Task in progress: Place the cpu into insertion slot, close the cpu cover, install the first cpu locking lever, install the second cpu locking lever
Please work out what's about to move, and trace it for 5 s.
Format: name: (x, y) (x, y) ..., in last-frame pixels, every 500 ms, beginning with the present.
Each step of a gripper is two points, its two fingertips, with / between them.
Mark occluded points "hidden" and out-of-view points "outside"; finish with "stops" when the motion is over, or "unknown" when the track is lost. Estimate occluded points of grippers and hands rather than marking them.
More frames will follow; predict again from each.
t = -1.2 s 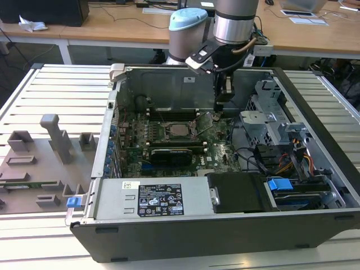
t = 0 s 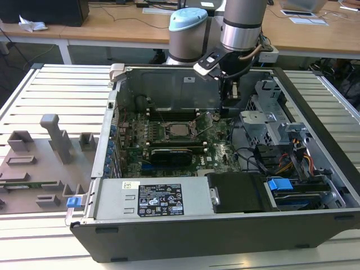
gripper: (223, 114)/(223, 114) (223, 115)/(223, 115) (223, 116)/(223, 116) (223, 116)/(223, 116) (222, 118)/(222, 118) (222, 119)/(222, 119) (222, 119)/(222, 119) (222, 120)/(222, 120) (222, 121)/(221, 121) (220, 122)/(220, 122) (218, 122)/(218, 122)

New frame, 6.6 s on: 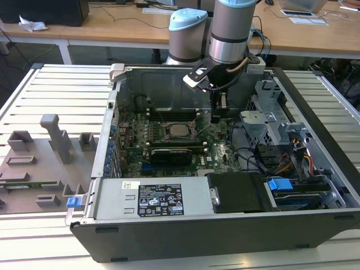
metal cpu socket cover: (201, 123) (201, 122) (201, 122) (200, 122) (199, 121) (198, 121) (198, 120) (197, 120) stops
gripper: (215, 122)/(215, 122) (214, 122)/(214, 122) (213, 122)/(213, 122) (212, 122)/(212, 122) (211, 122)/(211, 122) (209, 122)/(209, 122) (207, 122)/(207, 122) (205, 122)/(205, 122) (203, 122)/(203, 122) stops

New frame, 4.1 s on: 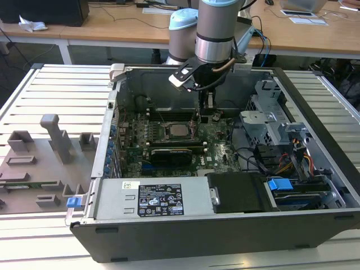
metal cpu socket cover: (195, 120) (194, 120) (194, 120) (193, 120) (190, 122) (181, 128) stops
gripper: (203, 122)/(203, 122) (202, 122)/(202, 122) (201, 122)/(201, 122) (200, 122)/(200, 122) (199, 122)/(199, 122) (198, 122)/(198, 122) (197, 122)/(197, 122) (197, 123)/(197, 122) (196, 123)/(196, 123) (196, 125)/(196, 125) (191, 126)/(191, 125)

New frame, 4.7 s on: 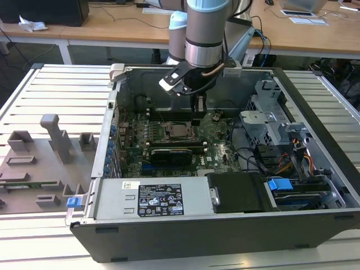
gripper: (195, 125)/(195, 125) (188, 126)/(188, 126) (182, 126)/(182, 126) (176, 127)/(176, 127) (170, 128)/(170, 127) (169, 129)/(169, 129) (166, 130)/(166, 130) (166, 130)/(166, 130) (169, 131)/(169, 131) (174, 130)/(174, 130) (175, 124)/(175, 124)

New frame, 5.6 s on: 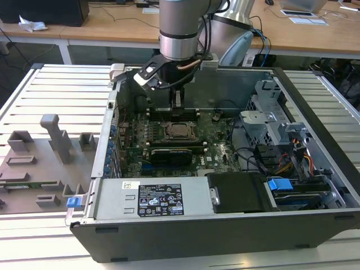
gripper: (175, 121)/(175, 121) (175, 119)/(175, 119) (175, 118)/(175, 117) (176, 116)/(176, 115) (176, 113)/(176, 113) (176, 111)/(176, 111) (176, 109)/(176, 108) (177, 106)/(177, 106) (177, 105)/(177, 104) (177, 102)/(177, 102) (177, 102)/(177, 101)

